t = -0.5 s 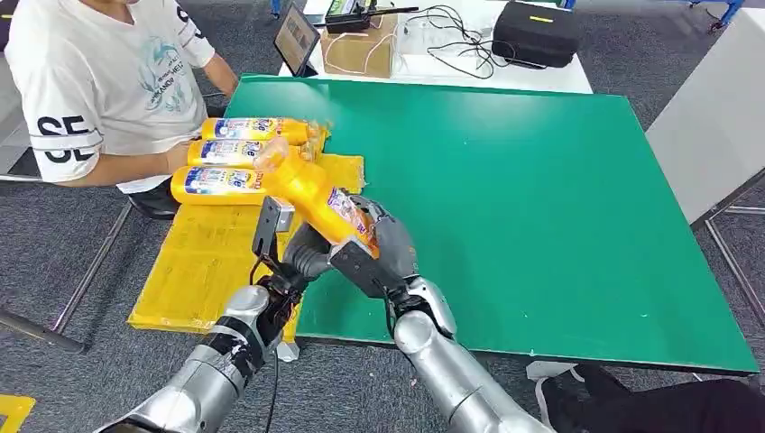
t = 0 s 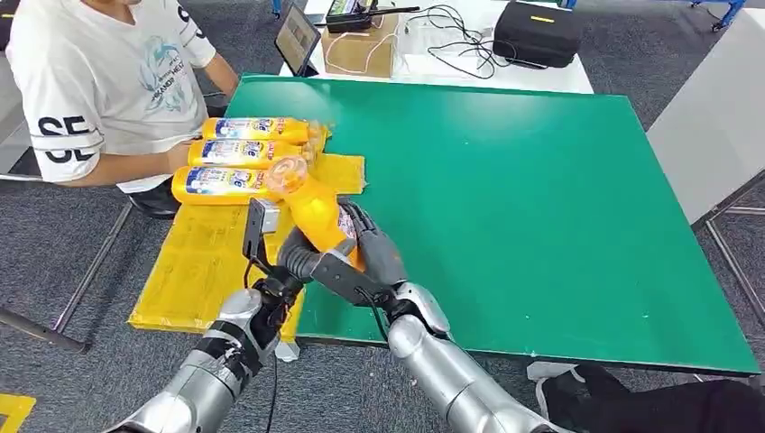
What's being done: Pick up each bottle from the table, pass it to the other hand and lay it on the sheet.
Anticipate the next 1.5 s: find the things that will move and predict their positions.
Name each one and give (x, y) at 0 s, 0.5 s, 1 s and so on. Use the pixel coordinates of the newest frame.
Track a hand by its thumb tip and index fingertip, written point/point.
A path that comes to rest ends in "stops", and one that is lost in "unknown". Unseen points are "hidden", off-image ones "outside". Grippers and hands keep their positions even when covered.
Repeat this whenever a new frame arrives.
orange juice bottle: (318, 216) (293, 207) (263, 207) (224, 240)
left robot hand: (325, 256)/(318, 219) (291, 237)/(290, 196) (255, 228)/(262, 185) (222, 255)/(238, 219)
right robot hand: (316, 256)/(339, 202) (343, 254)/(376, 192) (365, 251)/(405, 182) (366, 248)/(406, 179)

